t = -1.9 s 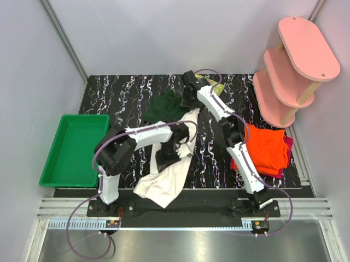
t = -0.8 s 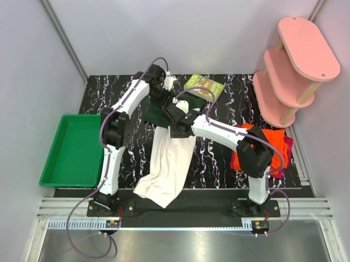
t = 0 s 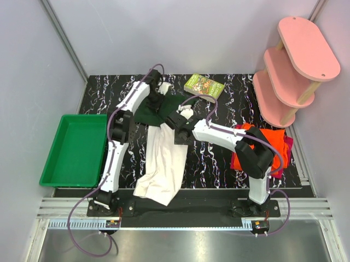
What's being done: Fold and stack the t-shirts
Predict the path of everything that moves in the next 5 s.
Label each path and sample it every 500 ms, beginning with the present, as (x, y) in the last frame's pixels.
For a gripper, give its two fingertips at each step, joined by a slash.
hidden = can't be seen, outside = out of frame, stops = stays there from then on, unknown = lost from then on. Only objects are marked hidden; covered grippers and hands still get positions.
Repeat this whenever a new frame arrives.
white and dark green t-shirt: (163, 147) (156, 143) (154, 142) (154, 142) (154, 142) (155, 142) (155, 142) (155, 142) (156, 141) (159, 139) (163, 138)
robot's left gripper: (155, 113)/(157, 114) (140, 109)/(145, 111) (141, 104)/(148, 106) (142, 126)/(146, 126) (144, 129)/(147, 129) (149, 126)/(152, 127) (149, 124)/(153, 125) (143, 125)/(147, 126) (140, 122)/(144, 123) (136, 132)/(140, 132) (134, 137)/(138, 138)
robot's right gripper: (179, 142)/(185, 143) (179, 141)/(185, 141) (162, 118)/(167, 118) (167, 122)/(170, 121) (180, 118)/(180, 118) (184, 114)/(191, 115) (177, 107)/(187, 108) (173, 114)/(182, 114) (180, 116)/(180, 116) (183, 115)/(183, 115) (192, 110)/(192, 110)

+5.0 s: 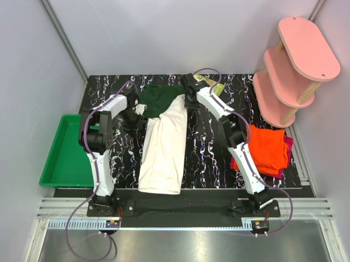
robot's left gripper: (134, 138)/(138, 138) (136, 134)/(139, 135) (127, 134)/(133, 135) (118, 138)/(131, 141) (120, 141)/(132, 145) (122, 143)/(134, 146) (123, 145)/(134, 147) (112, 126)/(129, 128) stops
robot's right gripper: (191, 111)/(191, 111) (195, 107)/(196, 107) (183, 120)/(192, 120) (173, 166)/(183, 165) (170, 183)/(181, 183) (176, 186)/(186, 188) (174, 186)/(188, 189) (151, 161)/(172, 162) (163, 152)/(185, 155) (178, 138)/(200, 143) (198, 137)/(220, 137)

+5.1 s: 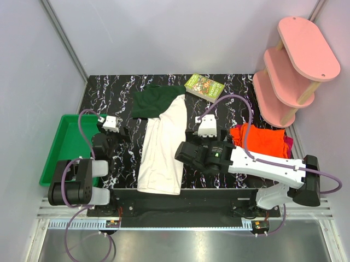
robot's left gripper: (114, 125)/(131, 127) (111, 125)/(128, 125) (121, 129)/(139, 120) (128, 167)/(141, 161) (137, 186)/(148, 182) (142, 185)/(146, 184) stops
robot's right gripper: (197, 138)/(219, 137) (204, 145)/(226, 143) (202, 147)/(223, 145) (198, 151)/(219, 149) (196, 156)/(215, 154) (196, 158)/(216, 156) (188, 170)/(204, 169) (175, 184)/(190, 182) (174, 187)/(184, 186) (183, 193)/(185, 193) (178, 192)/(186, 191)

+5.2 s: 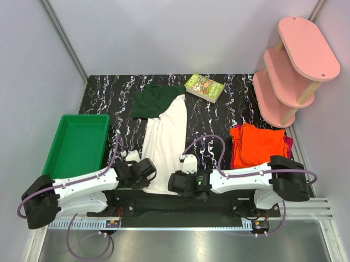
white and dark green t-shirt: (162, 138) (162, 138) (162, 138) (162, 138) (163, 136) (163, 134) (163, 130) (163, 123) (162, 118) stops
robot's left gripper: (144, 185)/(146, 184) (144, 185)/(146, 184) (144, 185)/(146, 184) (144, 185)/(146, 184) (146, 184)/(146, 184) (149, 186)/(149, 186) (156, 174)/(156, 174) (149, 150)/(149, 150) (147, 130)/(147, 130) (152, 117)/(152, 117) (142, 118)/(150, 116)
robot's right gripper: (179, 189)/(188, 188) (178, 188)/(187, 187) (175, 189)/(185, 187) (179, 192)/(180, 192) (184, 189)/(184, 189) (187, 183)/(187, 183) (192, 168)/(192, 168) (191, 145)/(191, 145) (187, 125)/(187, 125) (189, 113)/(189, 113) (182, 112)/(194, 111)

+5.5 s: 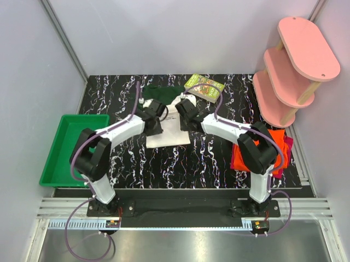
white and dark green t-shirt: (163, 115) (164, 120) (166, 127) (166, 131) (166, 131) (166, 131) (166, 131) (167, 132) (167, 132) (167, 134) (168, 139)
robot's left gripper: (154, 133)/(157, 132) (160, 143)/(163, 142) (158, 158)/(161, 157) (151, 159)/(158, 157) (148, 165)/(154, 162) (146, 165)/(152, 162) (143, 167)/(150, 164) (146, 162)/(153, 160) (148, 162)/(154, 160) (152, 161)/(152, 161) (155, 169)/(155, 169)
robot's right gripper: (185, 127)/(185, 126) (186, 137)/(186, 137) (188, 153)/(189, 153) (188, 149)/(199, 149) (191, 161)/(202, 161) (191, 161)/(194, 161) (193, 162)/(193, 162) (193, 162)/(193, 162) (193, 162)/(193, 162) (193, 162)/(193, 162) (201, 168)/(201, 168)

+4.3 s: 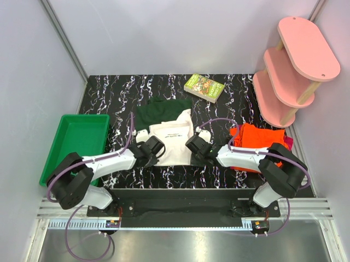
white and dark green t-shirt: (167, 132) (168, 137) (169, 142) (167, 134) (166, 129) (166, 124) (164, 119) (163, 115) (163, 117) (164, 131) (166, 154)
robot's left gripper: (151, 161)/(153, 161) (153, 164)/(153, 164) (154, 175)/(154, 175) (150, 153)/(150, 153) (143, 126)/(143, 126) (145, 114)/(145, 114) (143, 106)/(143, 106) (139, 108)/(144, 106) (158, 110)/(161, 109) (161, 127)/(162, 127) (162, 153)/(164, 153)
robot's right gripper: (193, 162)/(193, 162) (195, 163)/(195, 163) (203, 171)/(203, 171) (196, 141)/(196, 141) (191, 110)/(191, 110) (190, 101)/(190, 101) (187, 100)/(187, 100) (185, 95)/(195, 96) (178, 104)/(179, 104) (181, 125)/(181, 125) (184, 149)/(185, 149)

